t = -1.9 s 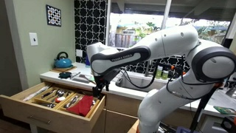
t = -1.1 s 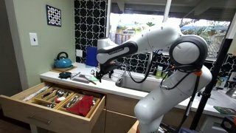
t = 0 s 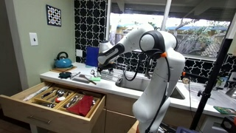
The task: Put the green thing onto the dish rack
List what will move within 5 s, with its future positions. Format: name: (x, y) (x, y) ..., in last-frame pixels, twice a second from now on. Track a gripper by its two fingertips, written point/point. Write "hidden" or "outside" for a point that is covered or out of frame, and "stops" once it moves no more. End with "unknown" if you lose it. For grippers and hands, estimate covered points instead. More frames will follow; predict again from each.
light green silicone piece: (95, 79) (95, 79) (95, 79) (95, 79) (95, 79) (95, 79) (94, 79) (93, 79) (93, 78) (94, 75) (100, 69)
gripper: (109, 73)/(101, 74) (107, 77)/(99, 76) (103, 78)/(95, 78) (102, 79)/(95, 78) (102, 79)/(94, 79) (100, 79)/(95, 79) (98, 79)/(95, 79) (98, 78)/(96, 78) (97, 76)/(97, 76) (98, 73)/(97, 73) (104, 66)/(103, 66)

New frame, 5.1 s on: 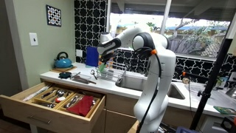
light green silicone piece: (102, 67) (104, 66) (106, 64) (107, 63) (106, 64) (106, 65) (105, 66) (105, 66) (104, 66) stops
gripper: (105, 64)/(105, 64) (108, 61)/(107, 61) (108, 59)/(108, 59) (111, 57)/(110, 57) (112, 59)/(112, 60) (109, 59)/(108, 60) (107, 61)/(106, 62) (107, 61)/(107, 62) (106, 61)/(106, 62) stops

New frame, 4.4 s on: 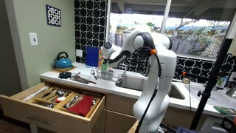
gripper: (106, 62)/(106, 62) (106, 63)/(105, 64) (106, 64)/(105, 65) (105, 65)/(104, 66) (104, 66)/(104, 66) (104, 66)/(104, 67) (104, 66)/(104, 67) (104, 69)/(102, 73) (104, 67)/(100, 72) (103, 63)/(99, 67) (105, 58)/(100, 63)

